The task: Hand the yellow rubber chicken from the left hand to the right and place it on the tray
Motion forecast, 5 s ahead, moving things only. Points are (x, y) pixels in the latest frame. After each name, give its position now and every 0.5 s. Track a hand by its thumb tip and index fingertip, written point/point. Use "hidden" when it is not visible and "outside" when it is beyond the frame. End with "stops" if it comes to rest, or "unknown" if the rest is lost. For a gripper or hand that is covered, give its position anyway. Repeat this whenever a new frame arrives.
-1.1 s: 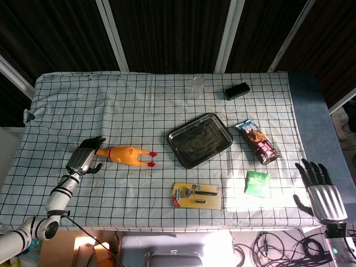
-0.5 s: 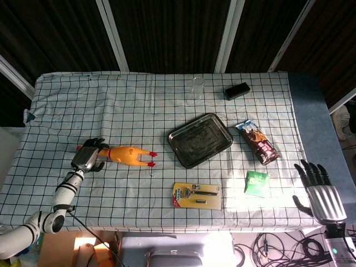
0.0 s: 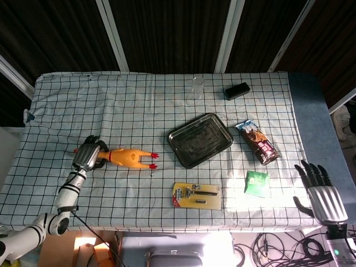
yellow rubber chicken: (120, 157) (127, 160) (135, 164) (142, 168) (146, 171) (148, 172) (149, 173) (150, 174) (150, 174) (151, 175) (154, 174)
left robot hand: (105, 159)/(107, 150) (110, 163)/(113, 153) (118, 170)/(121, 159) (124, 174)/(128, 163) (127, 178)/(132, 164) (128, 182)/(133, 166) stops
right robot hand: (294, 197)/(295, 165) (274, 200)/(271, 168) (228, 186)/(222, 153) (173, 187)/(163, 155) (154, 186)/(145, 159) (157, 181)/(150, 160) (160, 181)/(152, 160) (160, 187)/(149, 159) (155, 187)/(146, 159) (153, 181)/(149, 164) (158, 182)/(152, 162)

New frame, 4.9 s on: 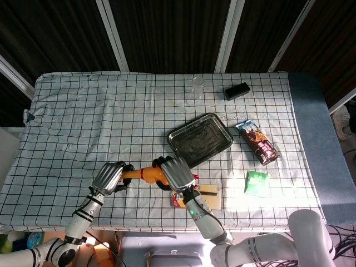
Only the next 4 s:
yellow rubber chicken: (154, 175) (152, 170) (153, 171) (162, 163) (187, 144) (200, 138) (202, 136) (200, 128) (200, 128)
left robot hand: (128, 184)/(133, 169) (127, 183)/(131, 167) (126, 183)/(131, 167) (117, 177)/(121, 159) (98, 166)/(97, 141) (88, 163)/(86, 135) (88, 164)/(86, 136) (85, 168)/(84, 140) (53, 188)/(52, 160)
right robot hand: (157, 181)/(152, 164) (162, 185)/(151, 154) (158, 182)/(151, 159) (167, 170)/(163, 152) (192, 152)/(192, 133) (206, 145)/(207, 128) (212, 143)/(211, 119) (213, 151)/(211, 121) (276, 172)/(278, 138)

